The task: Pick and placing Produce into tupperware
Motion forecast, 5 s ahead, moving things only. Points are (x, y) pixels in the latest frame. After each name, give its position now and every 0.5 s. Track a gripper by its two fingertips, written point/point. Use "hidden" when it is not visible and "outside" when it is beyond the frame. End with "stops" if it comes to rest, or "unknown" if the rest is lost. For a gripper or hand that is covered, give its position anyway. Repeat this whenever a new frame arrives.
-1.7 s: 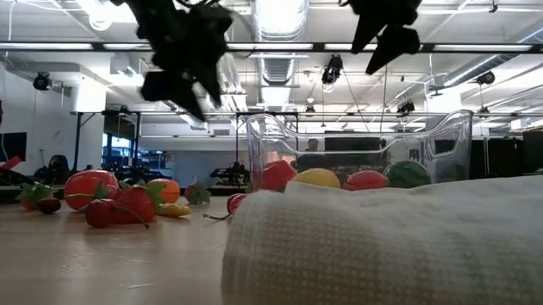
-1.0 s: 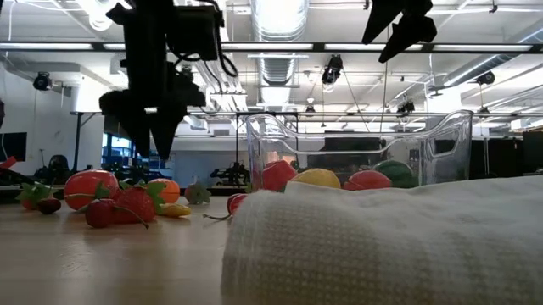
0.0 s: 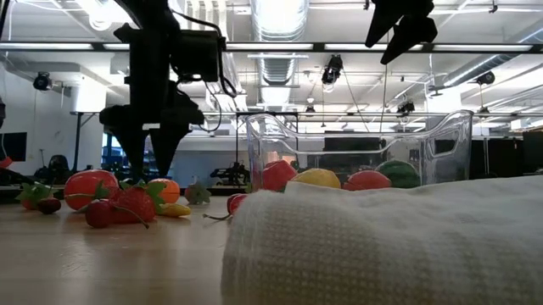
orange toy fruit: (162, 191) (162, 191) (162, 191) (197, 151) (255, 85) (293, 102) (326, 141) (359, 180) stops
reddish peach: (367, 184) (367, 184) (367, 184) (367, 184) (367, 184) (371, 184) (377, 183) (384, 183) stops
robot's left gripper: (140, 170)/(163, 174) (144, 187)/(167, 189) (146, 203)/(169, 206) (159, 198)/(177, 200) (238, 117)/(258, 101) (305, 127)/(326, 104) (295, 126)/(327, 92) (209, 89)/(232, 72) (165, 97)/(183, 97) (164, 97)/(180, 100) (159, 103)/(174, 107)
robot's right gripper: (368, 48)/(382, 63) (368, 48)/(381, 63) (368, 48)/(381, 64) (368, 51)/(383, 66) (369, 52)/(383, 67) (372, 58)/(387, 71) (370, 73)/(388, 83) (331, 140)/(353, 147) (303, 164)/(330, 171) (307, 179)/(335, 183) (310, 181)/(337, 183)

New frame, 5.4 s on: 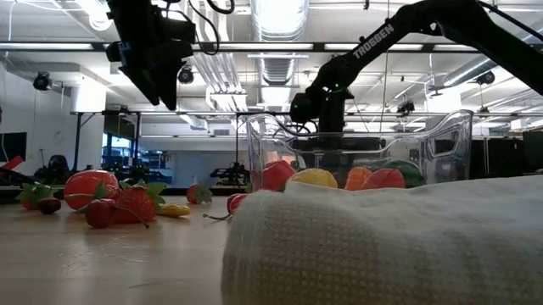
orange toy fruit: (359, 180) (359, 180) (359, 180) (359, 180) (359, 180) (366, 181) (370, 185) stops
green lime: hidden hidden hidden (317, 164) (333, 96) (343, 128) (344, 181) stops
reddish peach: (384, 183) (384, 183) (384, 183) (384, 183) (384, 183) (390, 182) (396, 182) stops
yellow lemon: (312, 184) (312, 184) (312, 184) (312, 184) (312, 184) (306, 184) (301, 184) stops
robot's left gripper: (159, 103)/(173, 108) (158, 104)/(173, 108) (159, 104)/(173, 108) (159, 103)/(174, 108) (160, 104)/(175, 108) (156, 108)/(171, 110) (138, 117)/(162, 112) (178, 132)/(197, 131) (188, 171)/(204, 172) (190, 178)/(208, 176) (190, 187)/(210, 185)
robot's right gripper: (311, 182)/(338, 185) (310, 183)/(337, 186) (314, 186)/(338, 188) (311, 182)/(333, 185) (315, 71)/(330, 89) (352, 83)/(364, 90) (369, 4)/(388, 31) outside outside/(412, 1) outside/(411, 8) outside/(411, 8)

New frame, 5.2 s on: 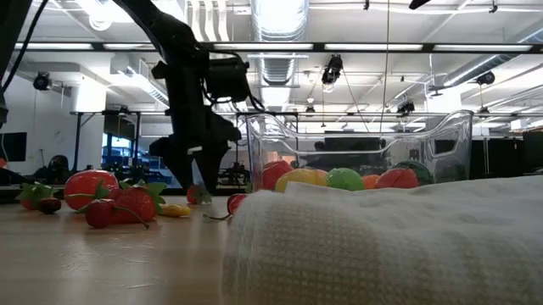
strawberry with green leaves: (199, 194) (197, 194) (232, 127) (266, 60) (295, 73) hidden hidden hidden hidden hidden hidden
robot's left gripper: (191, 193)/(210, 193) (188, 200)/(207, 200) (201, 190)/(212, 188) (273, 61)/(281, 46) (312, 97)/(327, 71) (259, 101)/(280, 80) (235, 144)/(258, 134) (241, 137)/(263, 124) (241, 110)/(263, 92) (169, 119)/(183, 105) (110, 133)/(107, 135)
robot's right gripper: outside/(411, 8) outside/(411, 8) outside/(412, 13) outside/(412, 10) outside/(412, 9) outside/(409, 18) (371, 26)/(398, 43) (370, 28)/(396, 45) (378, 39)/(404, 58) (396, 10)/(418, 39) outside/(423, 30)

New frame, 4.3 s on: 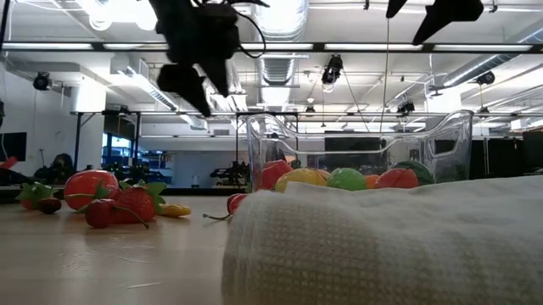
red tomato: (91, 191) (91, 191) (91, 191) (91, 191) (93, 191) (96, 191) (96, 191) (98, 189) (126, 179) (213, 163) (301, 147)
robot's left gripper: (209, 115)/(225, 99) (116, 125)/(115, 119) (105, 142)/(98, 146) (96, 163)/(87, 168) (89, 185)/(79, 191) (108, 190)/(102, 194) (96, 198)/(88, 206) (96, 199)/(88, 206) (130, 181)/(128, 184) (289, 75)/(297, 59) (302, 128)/(322, 112)
robot's right gripper: (389, 20)/(413, 46) outside/(425, 32) outside/(420, 29) outside/(413, 29) outside/(411, 29) stops

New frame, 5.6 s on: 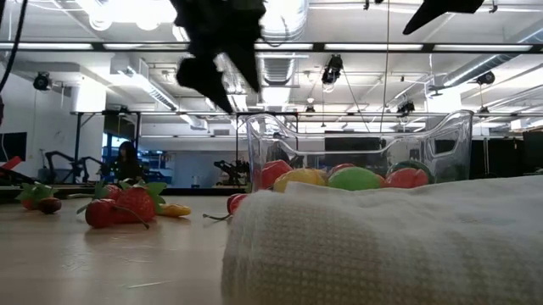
robot's left gripper: (230, 111)/(255, 92) (178, 86)/(198, 77) (163, 87)/(182, 85) (182, 113)/(200, 109) (221, 150)/(242, 143) (245, 164)/(268, 155) (243, 183)/(267, 171) (241, 193)/(267, 183) (245, 194)/(269, 186) (252, 194)/(267, 188) (252, 195)/(267, 190)
robot's right gripper: (379, 4)/(404, 33) (303, 63)/(328, 86) (262, 110)/(289, 127) (249, 97)/(273, 112) (282, 79)/(302, 89) (299, 90)/(319, 95) (302, 94)/(321, 98) (304, 95)/(321, 98) stops

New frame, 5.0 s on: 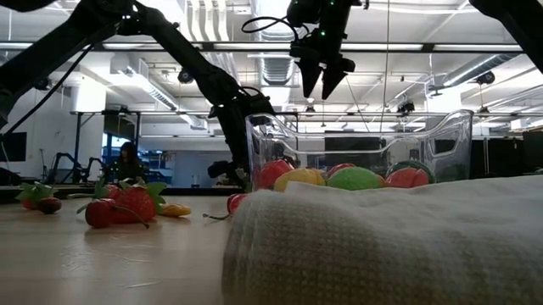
robot's left gripper: (252, 195)/(267, 190) (257, 193)/(264, 191) (266, 176)/(272, 173) (294, 118)/(299, 115) (305, 93)/(309, 89) (291, 117)/(304, 107) (269, 114)/(286, 104) (223, 133)/(226, 137) (232, 155)/(250, 147) (225, 181)/(246, 174) (243, 182)/(265, 172)
robot's right gripper: (307, 96)/(323, 99) (309, 97)/(324, 99) (312, 93)/(328, 94) (321, 49)/(341, 56) (330, 18)/(355, 31) (337, 24)/(362, 35) (348, 35)/(371, 41) stops

